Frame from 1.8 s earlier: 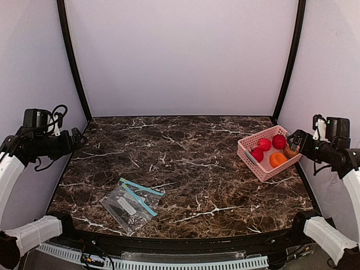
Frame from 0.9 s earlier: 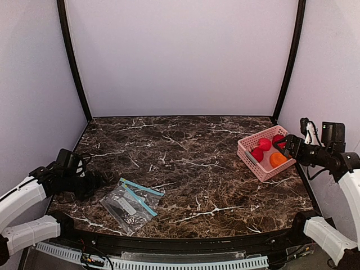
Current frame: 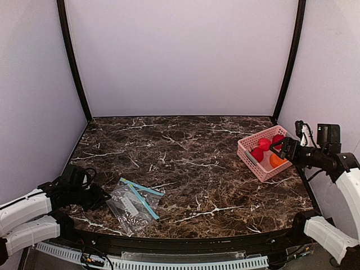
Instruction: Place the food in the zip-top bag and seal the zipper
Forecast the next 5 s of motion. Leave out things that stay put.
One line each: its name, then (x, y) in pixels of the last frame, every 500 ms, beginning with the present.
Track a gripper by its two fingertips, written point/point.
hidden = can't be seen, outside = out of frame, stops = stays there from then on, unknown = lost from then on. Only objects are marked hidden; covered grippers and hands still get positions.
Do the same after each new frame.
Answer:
clear zip-top bag with blue zipper: (131, 209) (133, 208) (134, 208) (135, 209) (137, 204) (136, 183) (149, 170) (165, 168) (170, 167) (171, 166) (177, 164)
left gripper: (110, 195)/(109, 198) (111, 196)/(110, 198) (112, 197)/(111, 199) (114, 197)/(113, 199) (120, 182)/(120, 185) (126, 161)/(126, 163) (140, 147)/(140, 149) (157, 143)/(157, 145) (163, 141)/(163, 143) (162, 140)/(162, 142) (157, 142)/(157, 145)
right gripper: (269, 146)/(274, 152) (268, 147)/(271, 152) (266, 147)/(269, 152) (265, 149)/(268, 152) (257, 149)/(259, 152) (233, 156)/(234, 159) (207, 162)/(208, 165) (193, 161)/(194, 164) (187, 159)/(188, 162) (186, 157)/(187, 159) (192, 156)/(193, 158)

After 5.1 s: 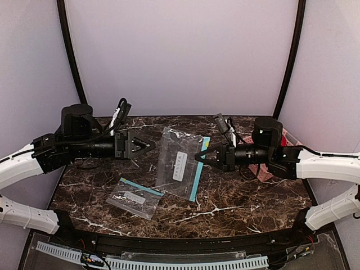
clear zip-top bag with blue zipper: (180, 164) (185, 184) (179, 192) (174, 198) (172, 198) (169, 194) (169, 194) (169, 196) (169, 197) stops
left gripper: (155, 144)/(155, 147) (157, 148)/(157, 150) (170, 162)/(170, 165) (178, 171)/(177, 174) (177, 172)/(177, 174) (171, 167)/(171, 169) (171, 167)/(170, 169) (170, 169)/(169, 172) (170, 170)/(169, 174) stops
right gripper: (195, 156)/(195, 158) (192, 177)/(194, 180) (184, 183)/(185, 186) (179, 186)/(180, 189) (178, 187)/(179, 190) (188, 170)/(186, 180) (178, 170)/(178, 175) (174, 170)/(175, 172) (173, 170)/(173, 172) (173, 172)/(174, 174) (173, 173)/(174, 175)

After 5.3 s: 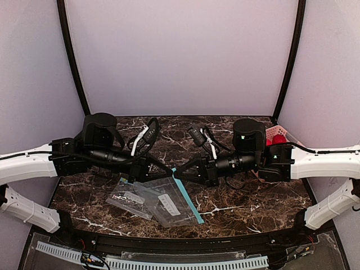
clear zip-top bag with blue zipper: (168, 200) (167, 197) (166, 196) (166, 194) (166, 192) (165, 188) (162, 185) (160, 183) (157, 181) (153, 178) (151, 176)
left gripper: (173, 172)/(172, 174) (171, 169)/(171, 172) (170, 167)/(170, 169) (169, 164)/(169, 167) (168, 161)/(168, 164) (166, 157)/(165, 159) (161, 153)/(160, 156) (158, 151)/(157, 152) (155, 147)/(154, 149) (152, 144)/(151, 146) (150, 142)/(150, 144)
right gripper: (173, 173)/(174, 175) (173, 172)/(173, 174) (173, 172)/(173, 174) (173, 172)/(173, 174) (173, 173)/(174, 175) (174, 174)/(174, 176) (173, 176)/(174, 179) (175, 180)/(175, 182) (176, 183)/(177, 185) (178, 187)/(179, 189) (180, 189)/(180, 192)

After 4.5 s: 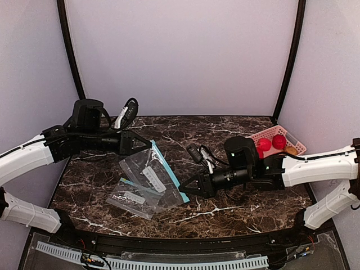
clear zip-top bag with blue zipper: (153, 178) (151, 176) (149, 178) (148, 183) (148, 187) stops
left gripper: (152, 143)/(151, 146) (150, 142)/(150, 144) (153, 149)/(152, 151) (153, 155)/(152, 157) (152, 160)/(152, 162) stops
right gripper: (178, 187)/(179, 190) (180, 190)/(181, 192) (178, 190)/(179, 193) (174, 186)/(175, 190) (171, 183)/(172, 187) (170, 183)/(171, 187) (169, 183)/(170, 187) (168, 184)/(169, 187) (167, 183)/(168, 186) (167, 180)/(169, 183) (166, 180)/(167, 184)

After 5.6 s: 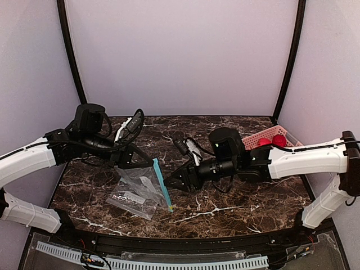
clear zip-top bag with blue zipper: (146, 184) (146, 186) (147, 187) (147, 185) (177, 179) (192, 173) (185, 172) (185, 174) (184, 174) stops
left gripper: (154, 162)/(153, 164) (154, 162)/(153, 164) (154, 162)/(153, 164) (154, 161)/(154, 163) (149, 150)/(148, 153) (162, 154)/(162, 156) (180, 169)/(179, 172) (187, 173)/(187, 177) (184, 175)/(183, 178) (181, 175)/(180, 178) (182, 172)/(181, 174)
right gripper: (164, 181)/(165, 184) (164, 178)/(166, 185) (164, 177)/(166, 185) (164, 178)/(165, 182) (184, 173)/(184, 176) (192, 168)/(192, 171) (186, 167)/(187, 169) (185, 167)/(186, 170) (185, 168)/(186, 170) (188, 168)/(189, 171) (192, 169)/(192, 172)

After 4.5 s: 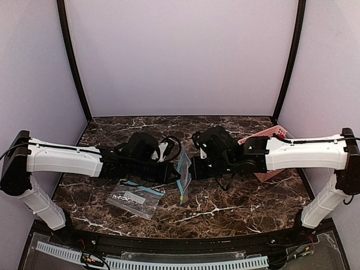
clear zip-top bag with blue zipper: (184, 174) (183, 171) (183, 169) (182, 169) (183, 170) (184, 172) (178, 172) (171, 163) (166, 167) stops
left gripper: (181, 175)/(180, 178) (182, 172)/(181, 174) (182, 169)/(182, 172) (182, 169)/(182, 172) (176, 170)/(176, 172) (174, 171)/(173, 173) (174, 171)/(174, 173) (169, 164)/(168, 167) (164, 168)/(164, 170) stops
right gripper: (188, 168)/(189, 171) (192, 169)/(192, 172) (192, 170)/(192, 173) (186, 172)/(187, 177) (192, 169)/(193, 181) (195, 166)/(195, 181) (193, 168)/(195, 172) (224, 156)/(226, 160) (249, 146)/(256, 151) (260, 142)/(270, 147) (260, 142)/(269, 147)

